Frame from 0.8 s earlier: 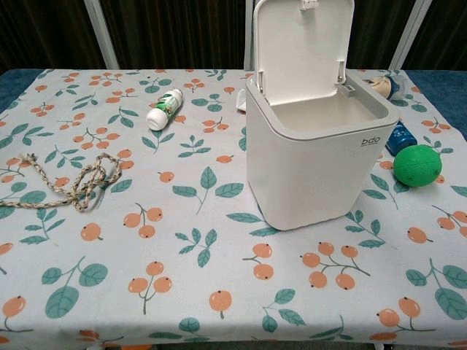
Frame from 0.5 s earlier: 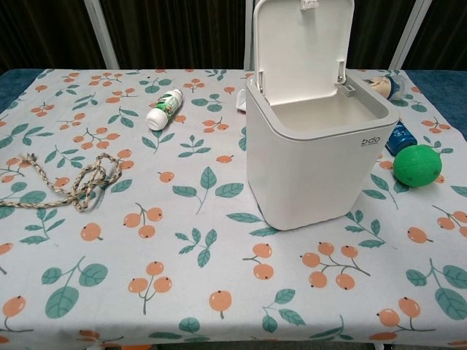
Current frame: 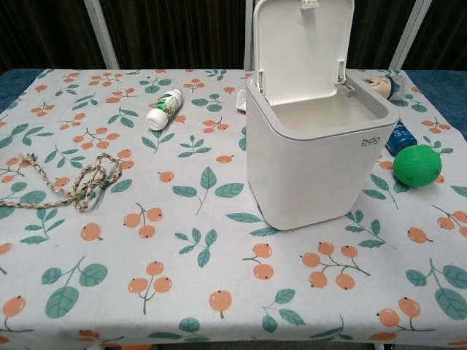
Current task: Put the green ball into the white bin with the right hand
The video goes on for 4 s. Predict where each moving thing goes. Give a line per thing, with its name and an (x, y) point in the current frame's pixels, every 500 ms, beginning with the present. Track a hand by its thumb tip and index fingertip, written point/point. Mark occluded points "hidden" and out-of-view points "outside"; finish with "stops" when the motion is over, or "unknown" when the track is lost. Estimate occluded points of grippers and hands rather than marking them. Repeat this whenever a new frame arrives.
green ball: (417, 166) (417, 166) (417, 166) (419, 167) (418, 169) (434, 126) (430, 41) (369, 57) hidden
five-fingered robot hand: outside (466, 164)/(447, 106) (430, 184)/(399, 120) (427, 186)/(392, 133) (426, 188)/(393, 150) (442, 148)/(409, 108) (441, 69)/(401, 19) (384, 87)/(346, 26) (406, 102)/(411, 6)

